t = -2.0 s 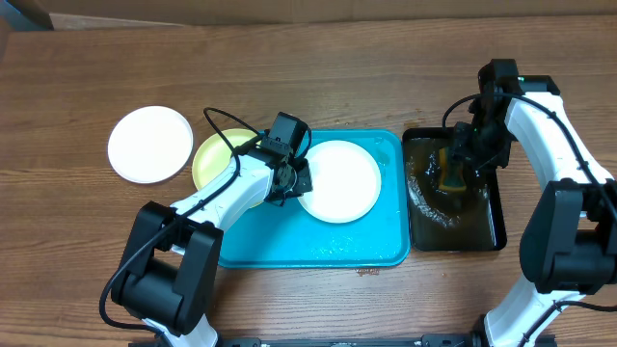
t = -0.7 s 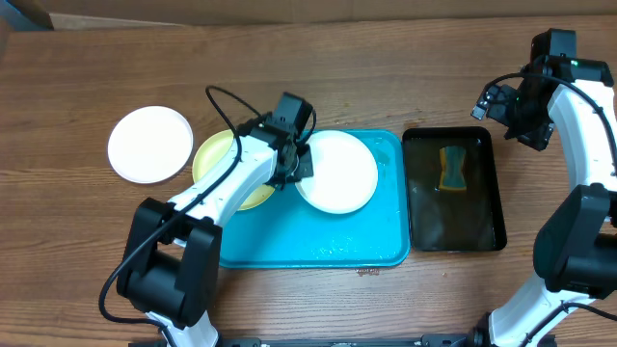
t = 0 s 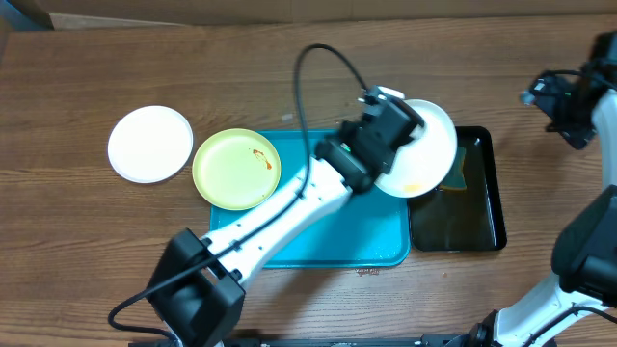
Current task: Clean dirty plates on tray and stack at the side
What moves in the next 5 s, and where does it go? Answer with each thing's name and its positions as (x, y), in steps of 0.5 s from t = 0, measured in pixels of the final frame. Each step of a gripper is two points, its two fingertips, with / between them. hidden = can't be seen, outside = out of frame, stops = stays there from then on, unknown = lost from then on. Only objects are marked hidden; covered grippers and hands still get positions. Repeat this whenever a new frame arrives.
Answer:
white plate: (415, 148) (441, 150) (460, 148) (409, 137) (270, 121) (154, 125) (133, 137) (145, 142) (150, 144) stops
robot's left gripper: (370, 135)/(370, 135) (425, 138)/(425, 138) (437, 132)/(437, 133) (398, 139)/(398, 139) (214, 120)/(214, 120) (94, 158)/(94, 157) (100, 163)/(100, 163) (118, 177)/(135, 157) (172, 171)/(187, 160) (185, 183)/(199, 176) (205, 184)/(206, 184)
robot's right gripper: (528, 100)/(563, 133) (542, 103)/(576, 138) stops

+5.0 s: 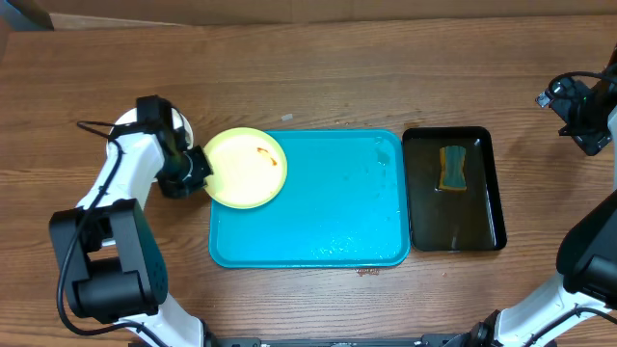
yellow plate: (245, 168) (308, 183) (311, 184) (315, 185) (319, 186) stops
robot's left gripper: (205, 184)/(206, 184) (264, 187)/(265, 187) (267, 181)/(281, 179) (267, 188)/(282, 186) (272, 187)/(277, 186) stops
robot's right gripper: (542, 103)/(576, 138) (542, 103)/(576, 138) (542, 103)/(576, 138) (542, 103)/(576, 138) (542, 103)/(576, 138) (542, 103)/(576, 138) (541, 101)/(574, 136) (497, 113)/(528, 147) (453, 170)/(486, 182) (447, 186)/(463, 192) (429, 167)/(467, 178)

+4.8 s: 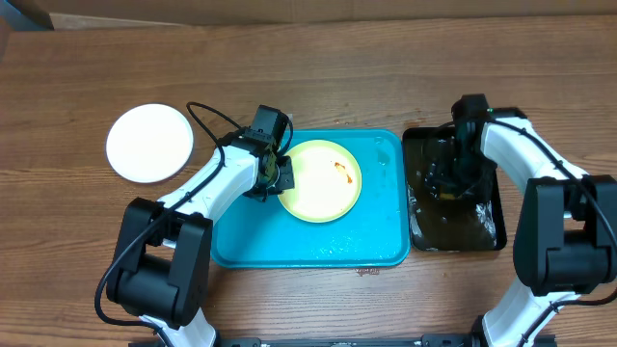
green and yellow sponge: (450, 178) (451, 176) (451, 174) (450, 175) (449, 176) (447, 178) (446, 181) (457, 170) (457, 168) (453, 169) (452, 170)
robot's right gripper: (432, 191)/(465, 201) (428, 157)/(464, 167) (431, 159)/(459, 167) (436, 173)/(457, 180) (436, 174)/(458, 181) (445, 178)/(449, 179) (448, 183)/(448, 183) (462, 166)/(462, 166) (455, 171)/(455, 171) stops

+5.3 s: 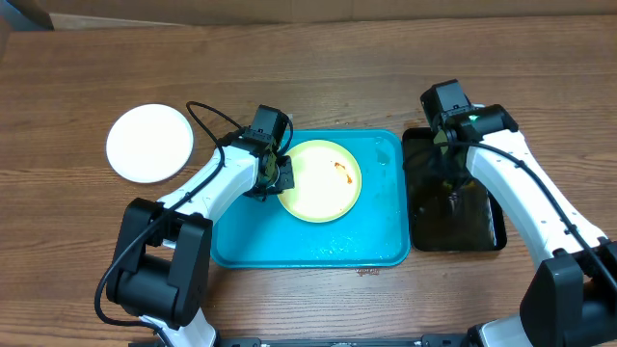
green and yellow sponge: (453, 171) (452, 172) (387, 161) (350, 165) (350, 176) (338, 168) (339, 152) (336, 165) (360, 156) (450, 156) (446, 171)
robot's right gripper: (462, 169)/(462, 169) (457, 170)/(457, 170) (388, 151)/(388, 151) (354, 161)/(354, 161) (354, 170)/(355, 170) (335, 178)/(335, 178) (343, 149)/(343, 149) (334, 170)/(335, 170) (343, 166)/(343, 166) (448, 155)/(448, 155) (441, 168)/(457, 171)

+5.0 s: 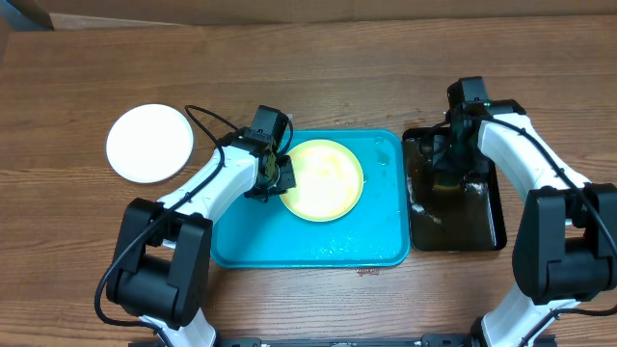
yellow plate: (322, 180) (320, 182) (316, 180) (320, 160) (335, 130) (413, 142) (458, 141) (474, 128) (465, 126) (370, 121) (254, 115)
robot's left gripper: (276, 187)/(281, 186) (272, 192)/(282, 189) (277, 192)/(277, 192) (267, 151)/(267, 151) (289, 127)/(289, 127) (376, 132)/(376, 132) (425, 134)/(426, 134) (448, 115)/(448, 115) (441, 114)/(441, 114) (393, 142)/(393, 142) (243, 117)/(243, 117)
robot's right gripper: (441, 168)/(457, 171) (477, 126)/(510, 139) (496, 124)/(537, 149) (495, 124)/(536, 148) (505, 111)/(544, 138) (560, 122)/(593, 157) stops

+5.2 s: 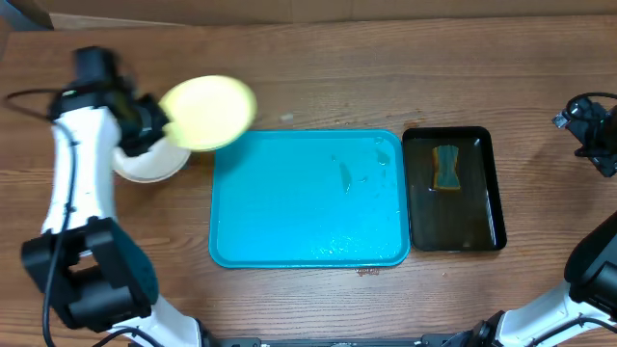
yellow plate: (207, 113) (174, 120) (140, 127) (131, 133) (140, 137) (149, 142) stops
robot's left gripper: (177, 129)/(177, 129) (93, 149)/(93, 149) (90, 154)/(90, 154) (94, 156)/(95, 155) (99, 156)/(122, 129) (148, 138)/(183, 110) (173, 132)/(209, 108) stops
robot's right gripper: (560, 122)/(593, 157) (560, 122)/(593, 157) (560, 122)/(593, 157) (560, 122)/(593, 157) (560, 122)/(593, 157) (560, 122)/(593, 157) (560, 122)/(593, 157) (560, 122)/(593, 157) (559, 122)/(592, 157) (536, 80)/(578, 111) (458, 87)/(517, 91)

